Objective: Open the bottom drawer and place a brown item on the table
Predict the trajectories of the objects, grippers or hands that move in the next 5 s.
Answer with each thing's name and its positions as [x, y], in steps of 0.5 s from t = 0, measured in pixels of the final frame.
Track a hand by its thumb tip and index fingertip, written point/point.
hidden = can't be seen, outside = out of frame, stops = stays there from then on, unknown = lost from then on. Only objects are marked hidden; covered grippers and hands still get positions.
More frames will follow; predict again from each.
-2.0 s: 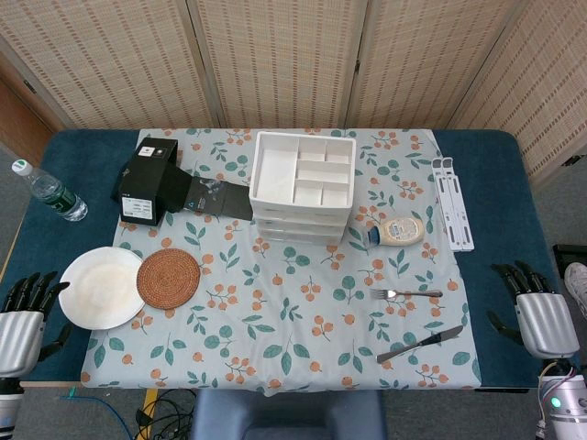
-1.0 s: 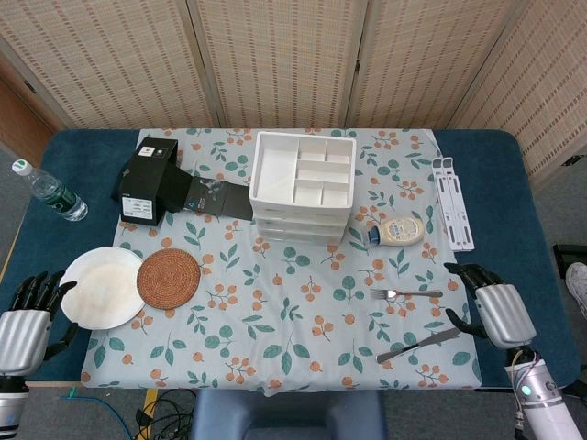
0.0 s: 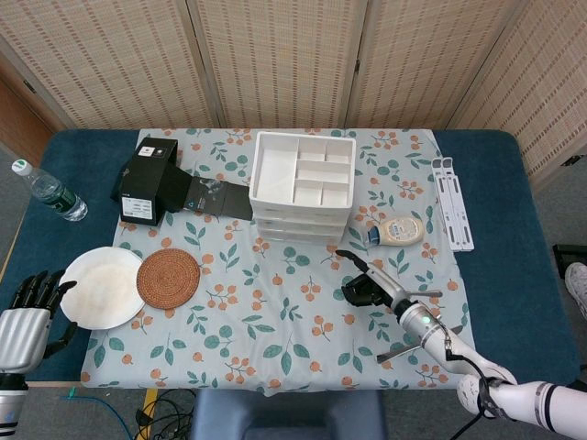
right robot hand: [344, 289]/[336, 251] [320, 272]/[314, 246] [306, 265]/[303, 244] [294, 261]/[292, 241] [289, 259]/[287, 239] [287, 258]/[285, 238] [287, 261]/[284, 242] [291, 266]/[286, 247] [297, 276]/[290, 253] [315, 271]/[308, 244] [319, 266]/[314, 239]

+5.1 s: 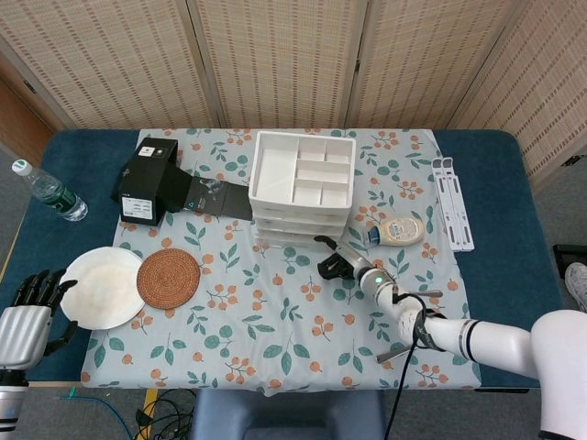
clear plastic drawer: [298, 230] [297, 236] [295, 247] [293, 255] stops
brown plush keychain: hidden hidden [310, 242] [308, 250] [306, 255] [306, 255] hidden hidden hidden hidden hidden
left robot hand: [76, 322]/[77, 281] [76, 322]/[77, 282] [77, 323]/[79, 283] [77, 324]/[78, 283] [78, 324]/[79, 283] [79, 324]/[80, 283] [75, 325]/[75, 285] [68, 328]/[67, 287] [65, 328]/[64, 287] stops
right robot hand: [319, 265]/[314, 238] [320, 275]/[311, 251] [319, 290]/[309, 268] [320, 301]/[308, 276] [321, 299]/[308, 271] [318, 293]/[300, 258] [311, 283]/[290, 251] [301, 269]/[281, 247] [295, 266]/[281, 248] stops

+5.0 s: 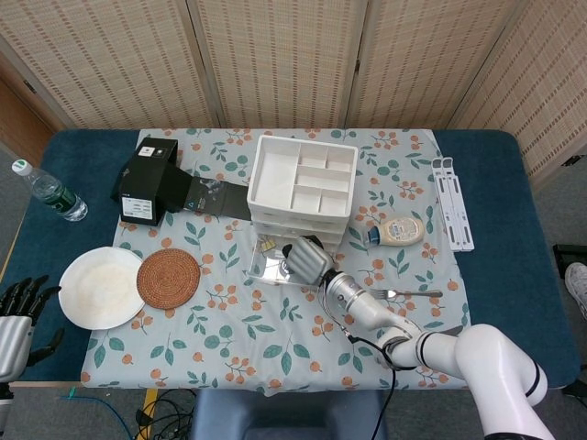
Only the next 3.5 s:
brown plush keychain: hidden hidden hidden [348, 249] [339, 274] [326, 300] [319, 303] [319, 303]
right robot hand: [293, 263]/[283, 251] [295, 262]/[288, 253] [293, 261]/[285, 253] [319, 259]/[310, 248] [331, 281]/[321, 270] [322, 308]/[307, 294] [333, 306]/[311, 281] [353, 295]/[331, 263]

